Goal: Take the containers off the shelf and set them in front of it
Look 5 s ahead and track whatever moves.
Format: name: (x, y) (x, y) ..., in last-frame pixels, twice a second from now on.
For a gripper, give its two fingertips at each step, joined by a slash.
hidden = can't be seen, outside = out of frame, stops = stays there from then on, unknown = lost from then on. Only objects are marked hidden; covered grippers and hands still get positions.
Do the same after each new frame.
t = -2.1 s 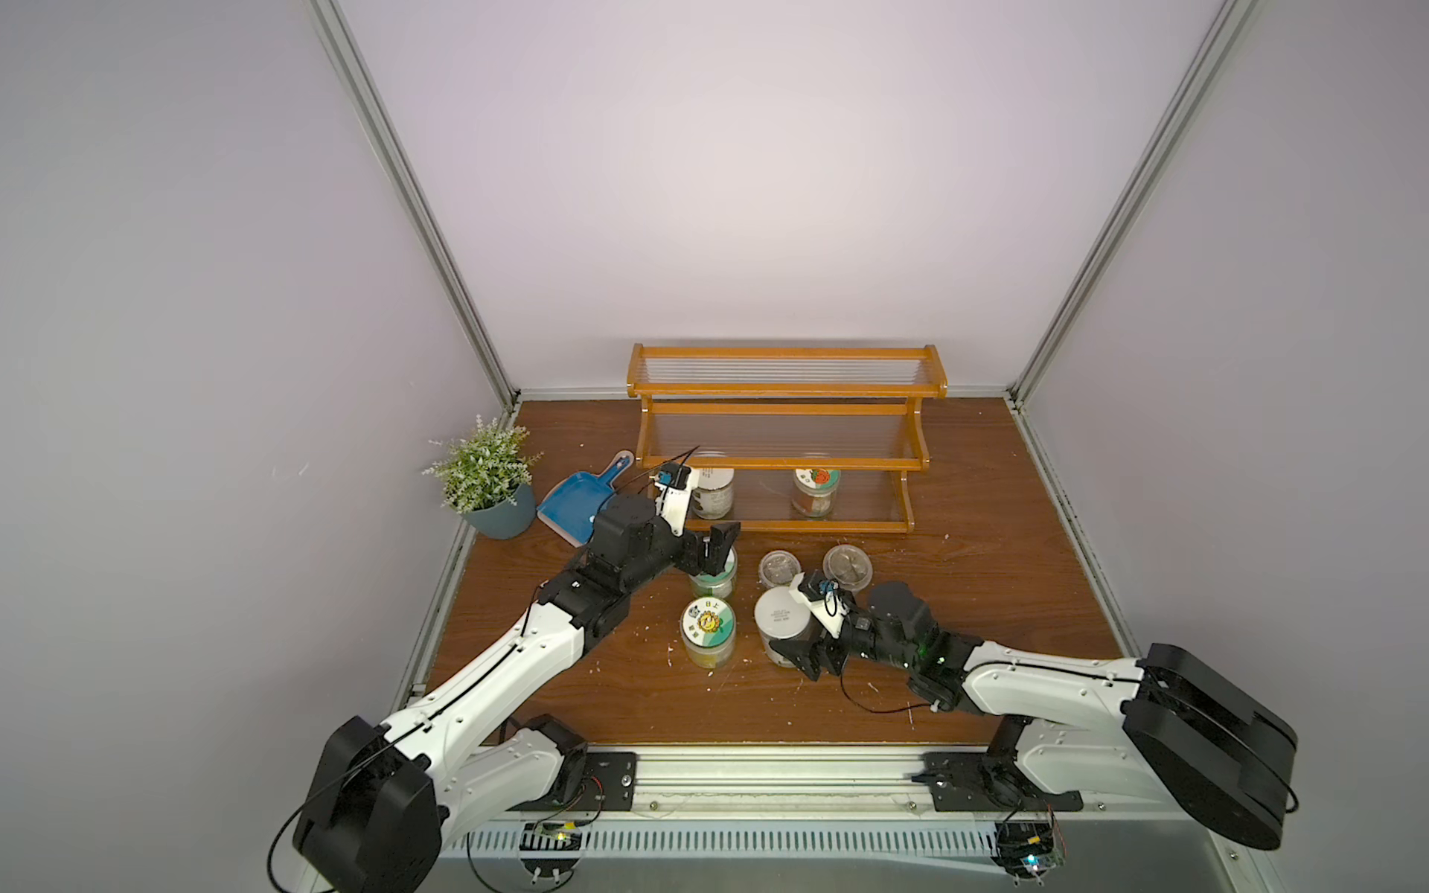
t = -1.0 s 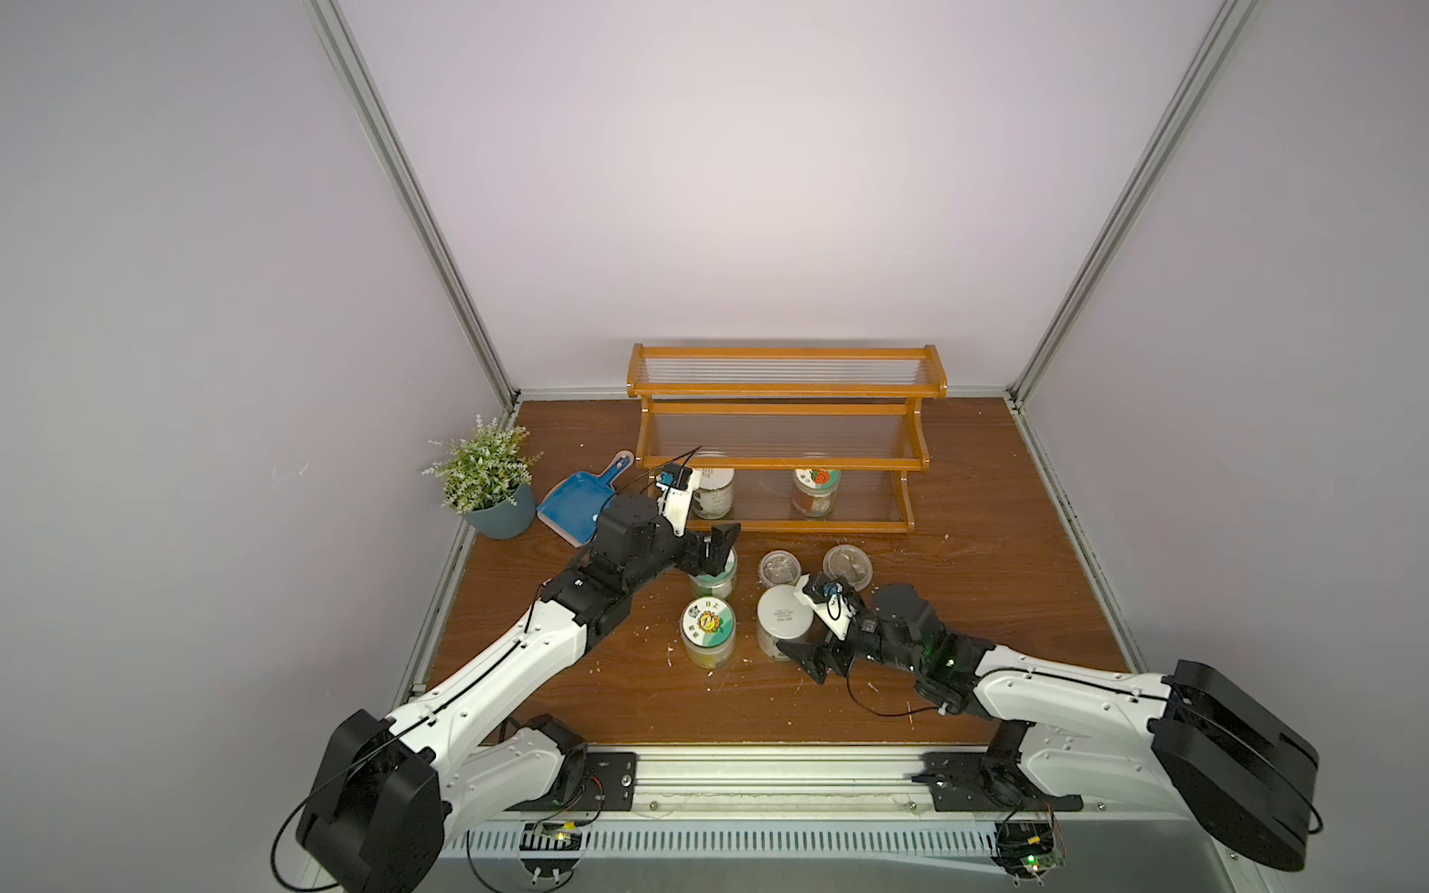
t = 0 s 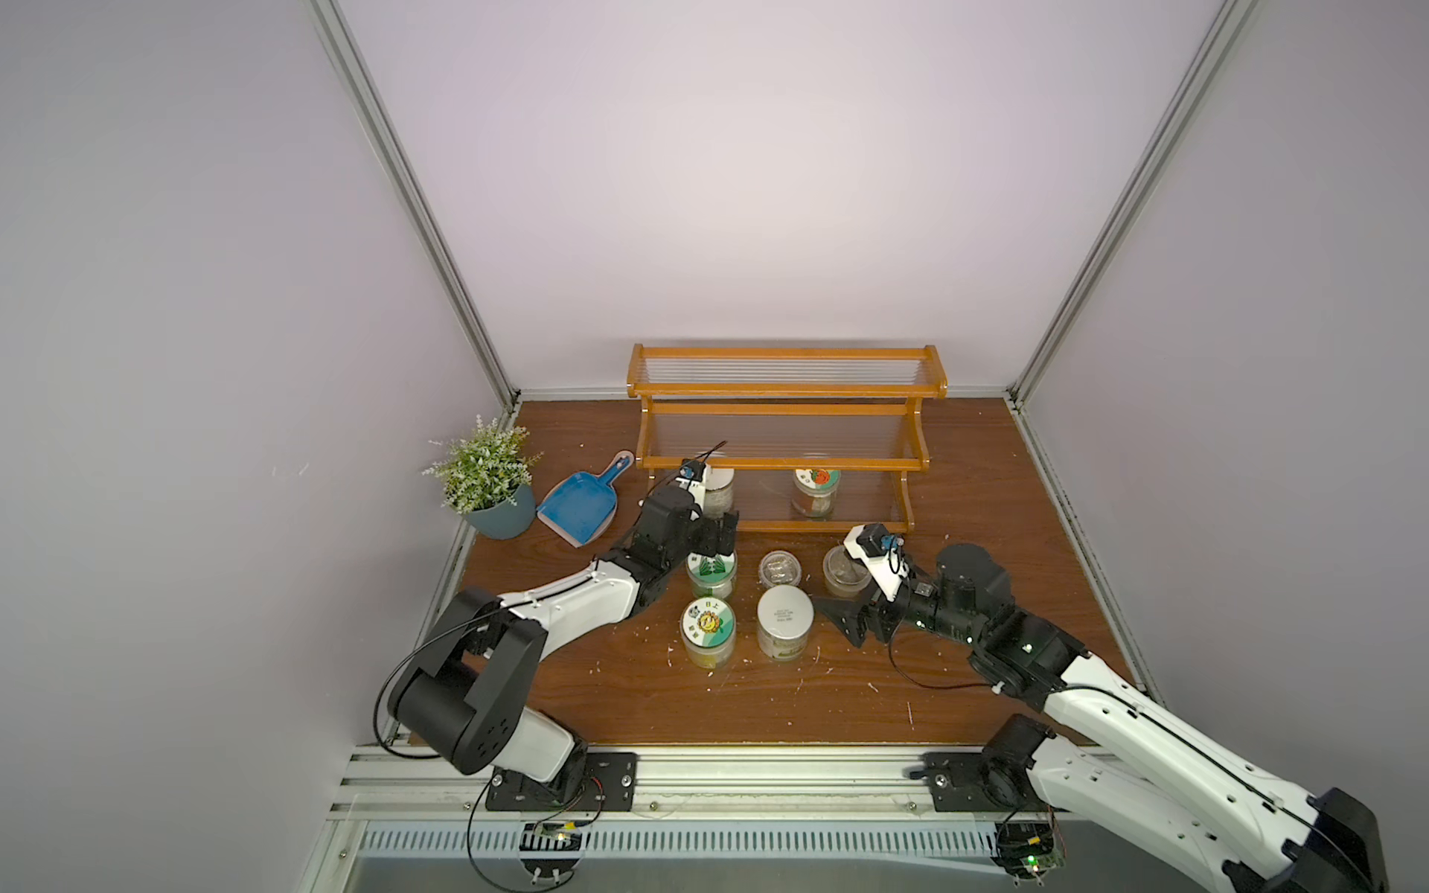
white-lidded container: (712, 484) (712, 484) (712, 484) (712, 484) (712, 489) (717, 499) (754, 530) (795, 545) (829, 554) (847, 582) (862, 614)
robot's left gripper: (689, 501)/(737, 512) (690, 482)/(737, 492) (692, 472)/(738, 481) (695, 473)/(736, 482) (691, 476)/(733, 486) (689, 481)/(731, 492) (730, 509)/(771, 534) (781, 529)/(817, 562) (820, 530)/(851, 566) (849, 571)/(875, 614) (858, 595)/(880, 641)
robot's right gripper: (814, 601)/(844, 555) (820, 595)/(849, 550) (821, 595)/(849, 550) (821, 593)/(850, 549) (821, 592)/(849, 549) (820, 595)/(848, 552) (836, 576)/(871, 539) (868, 556)/(908, 524) (888, 591)/(925, 560) (908, 598)/(949, 569) (917, 598)/(962, 569)

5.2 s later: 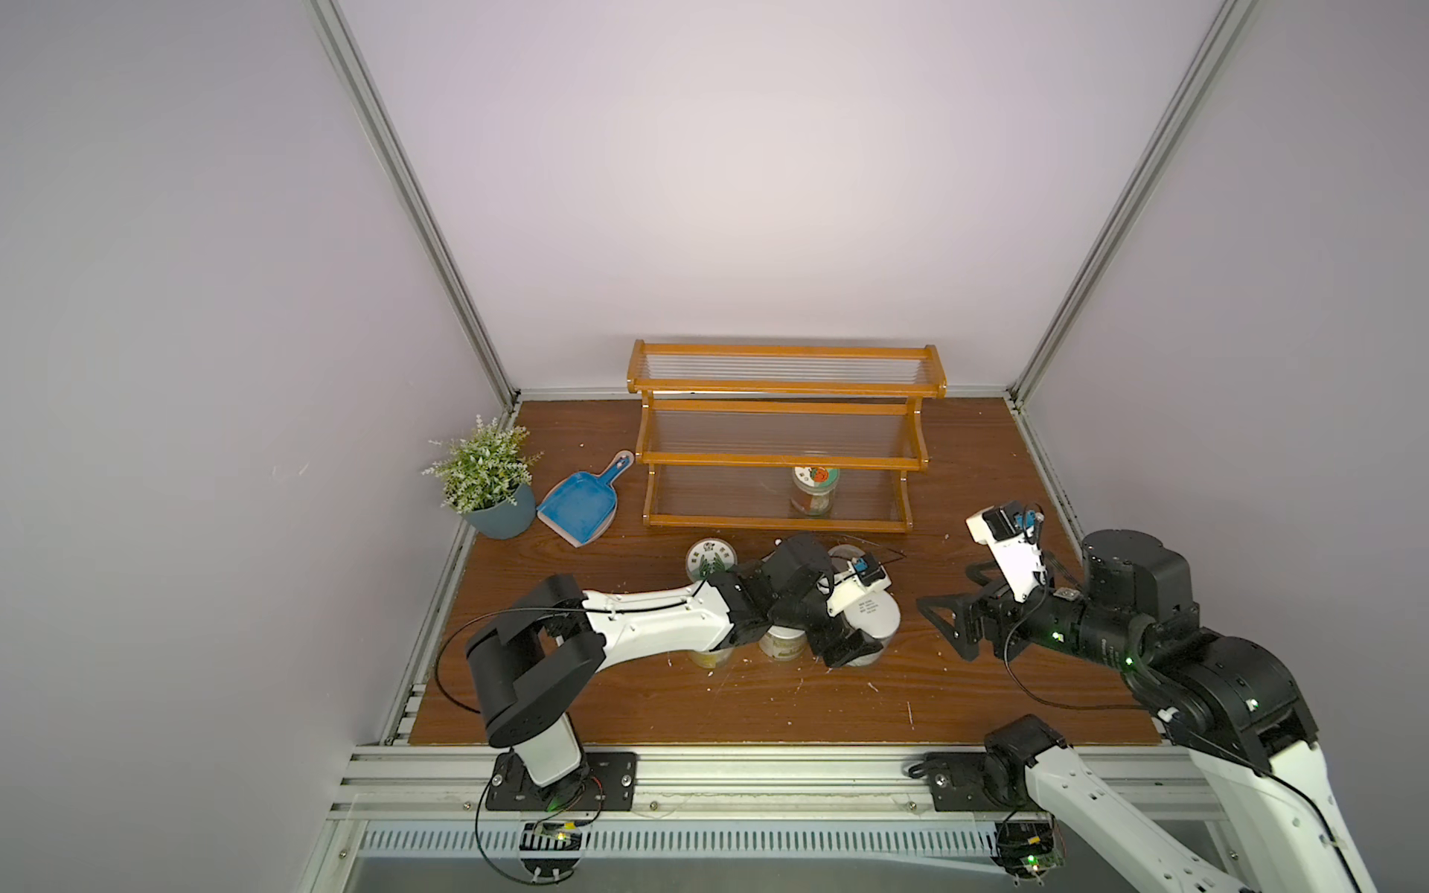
robot's left gripper: (860, 600)/(880, 647) (860, 600)/(880, 650) (858, 601)/(878, 653) (857, 598)/(878, 653) (828, 552)/(858, 606) (731, 523)/(776, 556) (711, 520)/(758, 545) stops
robot's right gripper: (917, 598)/(963, 570) (917, 599)/(963, 569) (917, 599)/(962, 569) (915, 599)/(960, 569) (909, 596)/(952, 565) (868, 588)/(907, 568) (817, 540)/(862, 526) (796, 504)/(841, 492) (791, 490)/(836, 478) (793, 475)/(833, 464) (792, 490)/(831, 474)

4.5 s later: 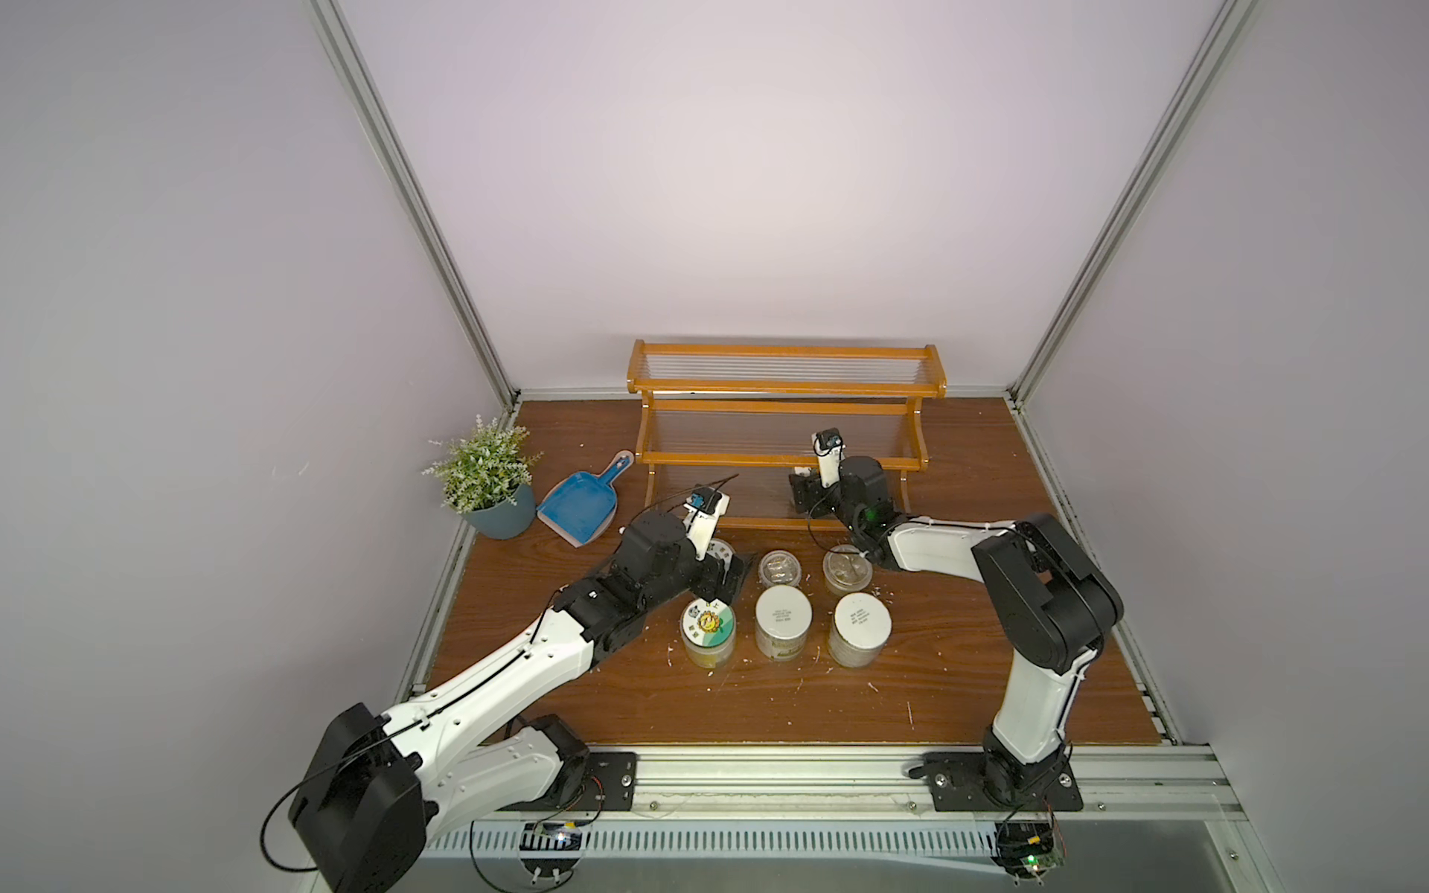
container with red and green picture lid: (815, 487) (813, 493) (809, 498) (814, 501) (822, 506) (824, 511) (824, 512) (825, 515) stops
orange wooden shelf: (784, 433) (786, 435) (786, 438) (789, 441) (793, 448) (795, 453) stops
robot's right gripper: (793, 476)/(833, 464) (792, 491)/(831, 475) (788, 498)/(826, 480) (795, 499)/(833, 481) (803, 502)/(840, 484) (806, 507)/(842, 488) (806, 503)/(842, 487) (804, 505)/(842, 489) (811, 507)/(851, 495) stops

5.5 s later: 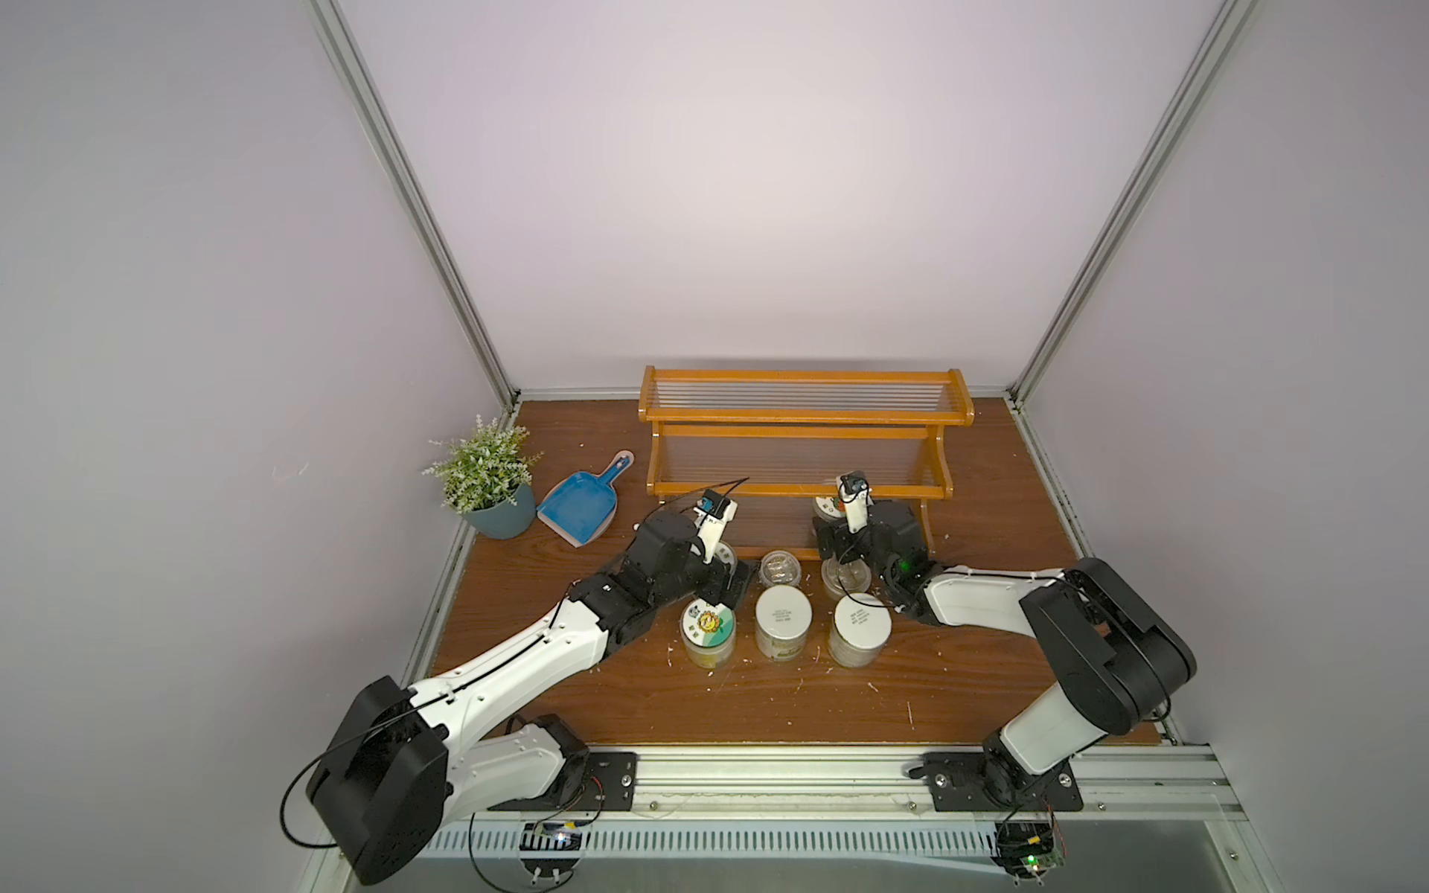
container with red and green picture lid: (835, 525) (836, 525) (839, 524) (842, 523) (844, 526) (842, 533) (819, 559) (757, 655) (728, 702) (708, 693) (706, 692)
robot's left gripper: (714, 538)/(760, 563) (715, 538)/(760, 563) (715, 538)/(760, 563) (715, 538)/(760, 563) (716, 538)/(760, 563) (716, 538)/(760, 563) (696, 526)/(743, 544) (684, 505)/(732, 520) stops
robot's right gripper: (816, 518)/(862, 503) (817, 519)/(861, 504) (825, 512)/(866, 498) (825, 527)/(864, 511) (828, 533)/(866, 516) (828, 548)/(864, 527) (808, 574)/(835, 537) (752, 700)/(760, 641) (734, 735)/(736, 676) (711, 725)/(714, 663) (711, 728)/(714, 661)

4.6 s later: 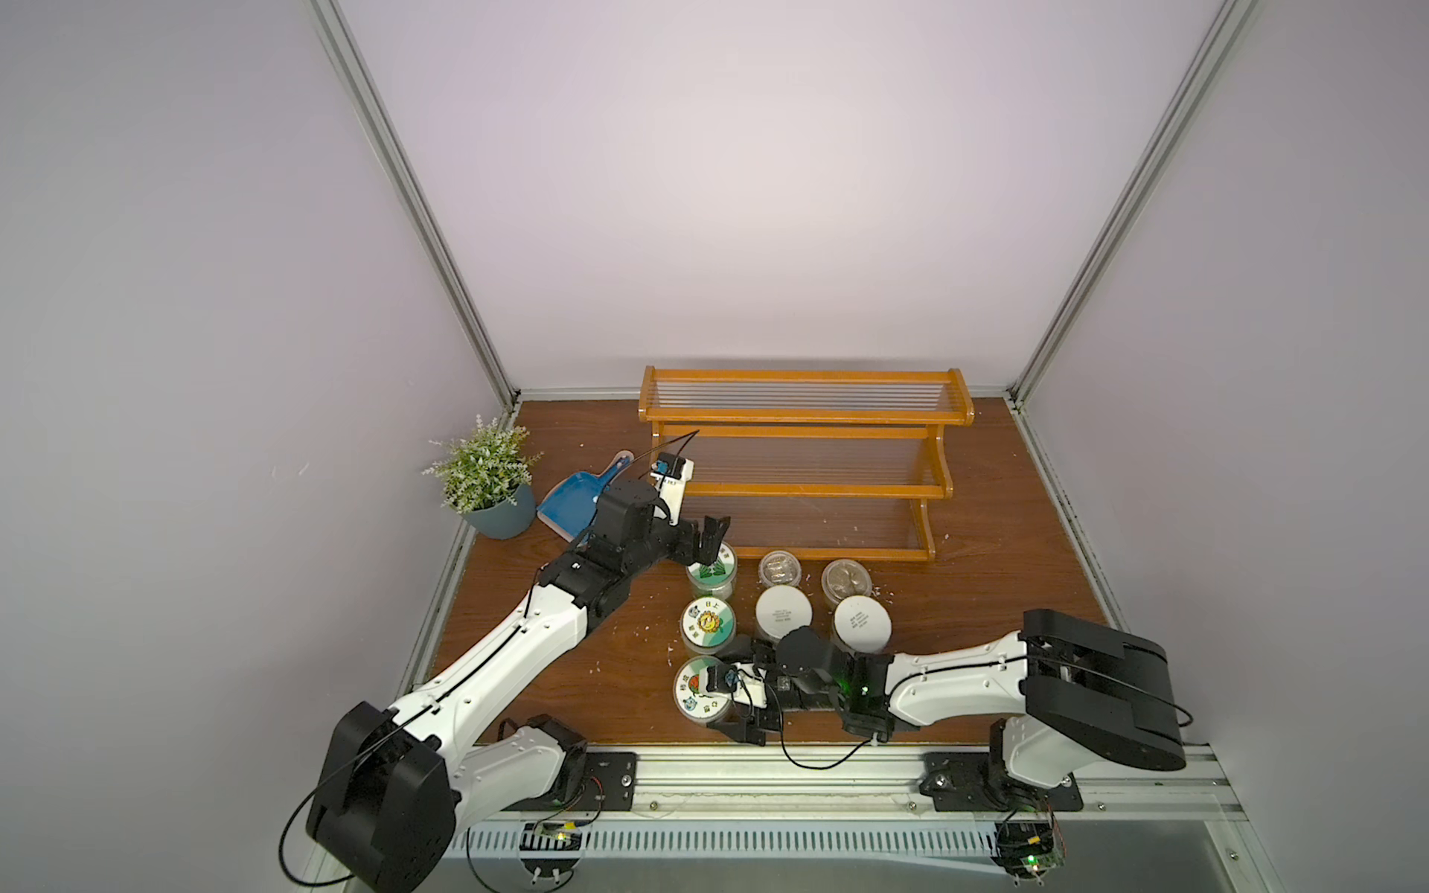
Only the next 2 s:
robot's left gripper: (681, 504)/(728, 518) (680, 504)/(728, 518) (666, 499)/(716, 510) (590, 518)/(642, 512) (567, 525)/(619, 515)
robot's right gripper: (710, 726)/(713, 662) (711, 728)/(715, 659) (739, 688)/(747, 617) (872, 514)/(920, 492) (966, 531)/(1026, 544)

